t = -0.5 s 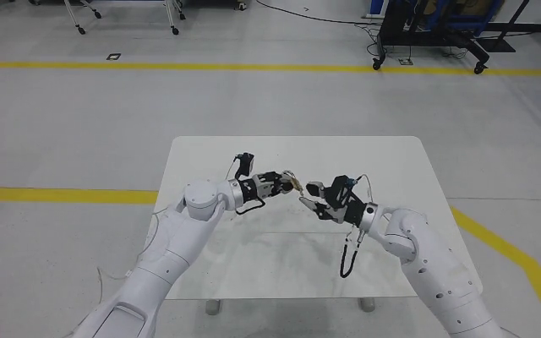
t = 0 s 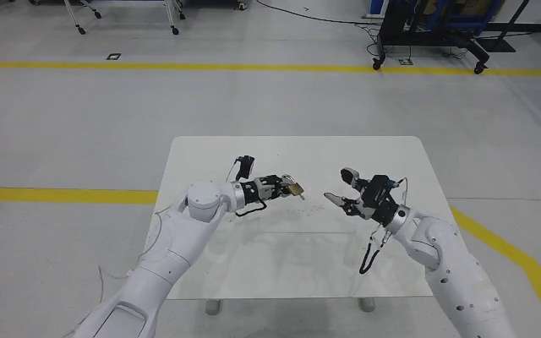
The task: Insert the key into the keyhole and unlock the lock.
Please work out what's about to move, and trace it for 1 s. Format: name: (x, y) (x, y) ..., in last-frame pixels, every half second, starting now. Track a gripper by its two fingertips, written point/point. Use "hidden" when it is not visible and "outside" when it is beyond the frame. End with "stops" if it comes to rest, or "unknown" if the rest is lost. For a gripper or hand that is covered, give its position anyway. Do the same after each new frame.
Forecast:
brass padlock with key: (293, 188) (288, 210) (287, 214)
robot's left gripper: (294, 181)/(294, 181) (289, 205)/(290, 204) (282, 216)/(306, 189)
robot's right gripper: (323, 198)/(343, 170) (350, 203)/(386, 165) (350, 203)/(386, 165)

